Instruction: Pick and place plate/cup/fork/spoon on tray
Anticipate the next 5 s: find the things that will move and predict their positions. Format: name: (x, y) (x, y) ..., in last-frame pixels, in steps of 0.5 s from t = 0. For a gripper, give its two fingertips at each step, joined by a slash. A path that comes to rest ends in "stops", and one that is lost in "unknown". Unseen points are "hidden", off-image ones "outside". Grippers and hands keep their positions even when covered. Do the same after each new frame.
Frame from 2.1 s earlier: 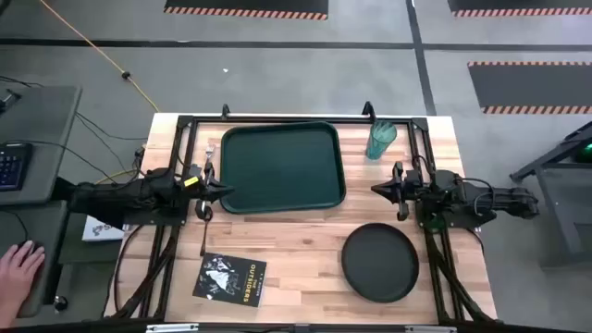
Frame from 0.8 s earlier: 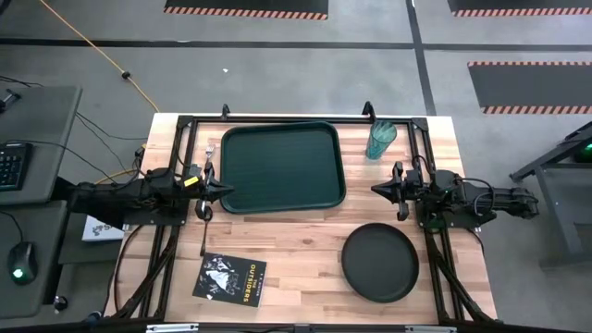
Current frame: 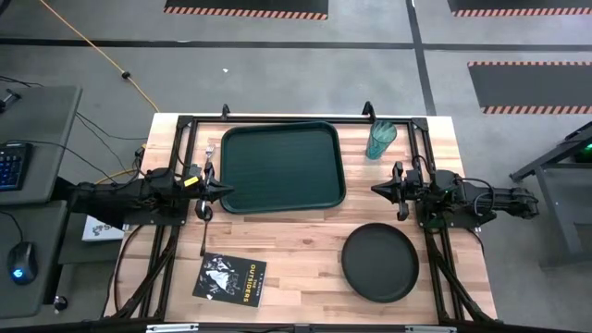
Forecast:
robot's right gripper: (371, 188)/(371, 188) (371, 188)/(371, 188) (371, 188)/(371, 188) (371, 188)/(371, 188) (371, 188)/(371, 188) (371, 188)/(371, 188) (371, 188)/(371, 188) (383, 164)/(383, 163) (375, 135)/(389, 126) (369, 135)/(382, 125) (369, 146)/(381, 137)

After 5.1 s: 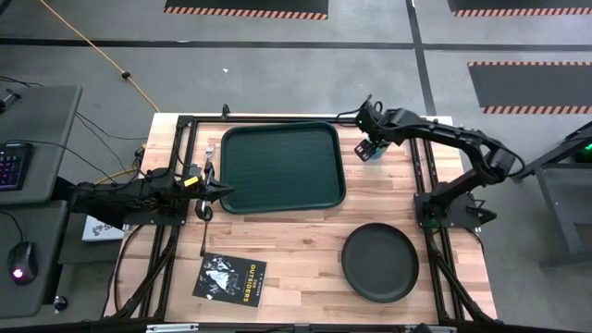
teal translucent cup: (380, 140) (358, 137) (336, 134) (328, 136) (325, 140) stops
robot's right gripper: (369, 147)/(380, 139) (378, 145)/(379, 144) (340, 139)/(340, 138) (325, 148)/(325, 148) (323, 148)/(323, 147) (320, 147)/(321, 146) (316, 147)/(319, 142) (316, 146)/(319, 137) (325, 140)/(328, 132) (343, 163)/(346, 154) (343, 163)/(345, 154)

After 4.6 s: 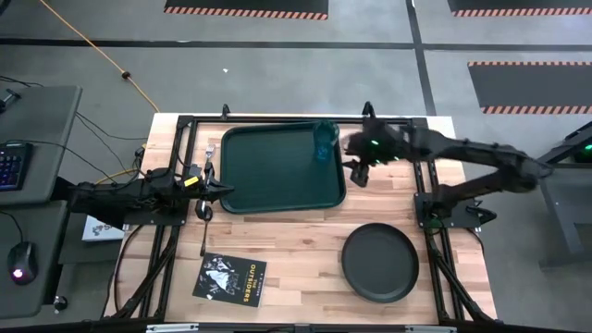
robot's left gripper: (234, 189)/(234, 189) (234, 189)/(234, 189) (234, 189)/(234, 189) (234, 189)/(234, 189) (234, 189)/(234, 189) (234, 189)/(234, 189) (232, 179)/(232, 179) (226, 145)/(232, 152) (219, 140)/(230, 146) (215, 142)/(226, 147) (201, 155)/(212, 158)

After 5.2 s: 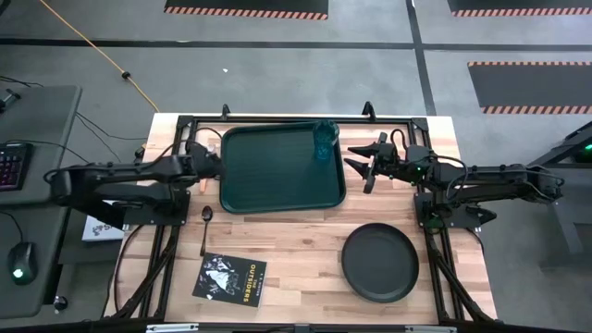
pink-handled fork: (206, 169) (206, 169) (207, 169) (207, 169) (208, 168) (222, 171) (255, 181) (269, 187) (283, 193) (292, 197) (296, 198)
robot's left gripper: (199, 161)/(210, 164) (199, 167)/(210, 169) (201, 168)/(211, 171) (206, 171)/(208, 171) (201, 165)/(203, 165) (218, 159)/(220, 160) (256, 182)/(256, 185) (280, 195)/(280, 197) (289, 198)/(288, 201) (290, 200)/(289, 202) (298, 201)/(298, 203)
robot's right gripper: (345, 158)/(348, 149) (345, 158)/(348, 149) (345, 158)/(348, 149) (345, 158)/(348, 149) (345, 158)/(348, 149) (345, 158)/(348, 149) (343, 165)/(344, 156) (320, 174)/(319, 163) (303, 185)/(301, 175) (303, 184)/(301, 173) (304, 194)/(301, 183)

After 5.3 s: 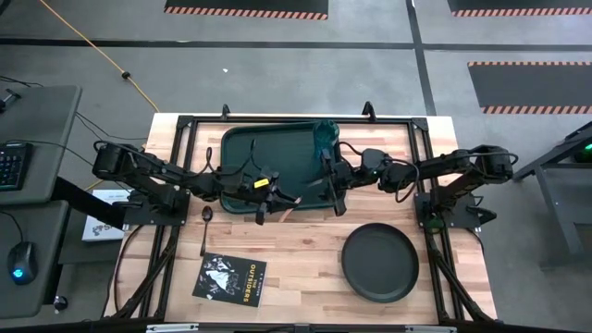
pink-handled fork: (299, 199) (299, 196) (305, 181) (303, 176) (295, 180) (293, 183) (277, 176) (251, 167) (238, 169) (235, 172) (234, 174)
robot's left gripper: (298, 202)/(297, 204) (297, 199)/(297, 202) (282, 173)/(284, 180) (283, 183)/(284, 192) (287, 184)/(290, 197) (289, 188)/(290, 192) (276, 178)/(277, 180) (250, 162)/(251, 163) (242, 173)/(243, 174) (236, 179)/(237, 179) (233, 178)/(235, 179)
robot's right gripper: (303, 193)/(301, 183) (303, 186)/(302, 186) (307, 174)/(307, 174) (291, 179)/(291, 179) (288, 181)/(288, 181) (287, 185)/(287, 185) (290, 180)/(291, 173) (304, 183)/(306, 172) stops

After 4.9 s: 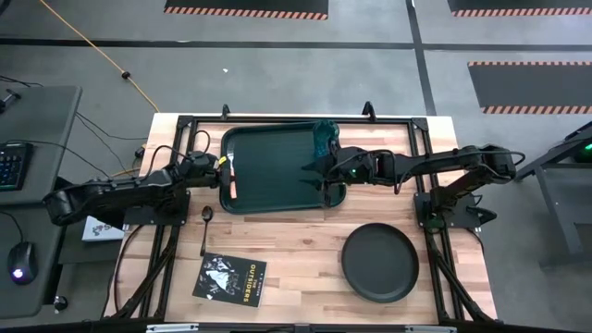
robot's left gripper: (234, 179)/(235, 179) (231, 177)/(234, 177) (238, 160)/(239, 161) (245, 164)/(245, 164) (248, 161)/(248, 161) (244, 156)/(244, 156) (243, 156)/(243, 156) (251, 153)/(251, 153) (251, 148)/(251, 148) (238, 145)/(238, 145) (232, 145)/(232, 145)

